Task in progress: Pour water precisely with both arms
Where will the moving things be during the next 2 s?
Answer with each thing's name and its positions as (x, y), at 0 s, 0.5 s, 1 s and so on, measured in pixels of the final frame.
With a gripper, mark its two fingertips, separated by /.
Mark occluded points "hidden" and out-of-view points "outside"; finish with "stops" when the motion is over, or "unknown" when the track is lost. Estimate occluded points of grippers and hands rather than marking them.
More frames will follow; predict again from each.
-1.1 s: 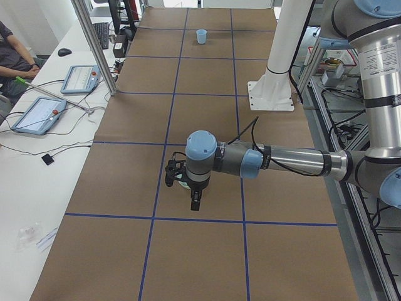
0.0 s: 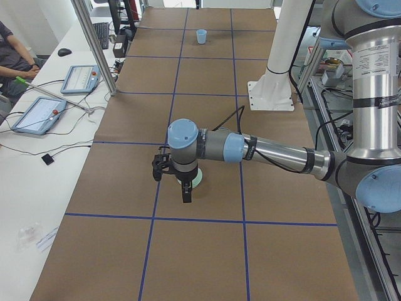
robot's left gripper: (188, 200)/(188, 178) (189, 203)/(189, 182) (192, 208)/(192, 186) (194, 213)/(195, 191) (195, 215)/(197, 193)

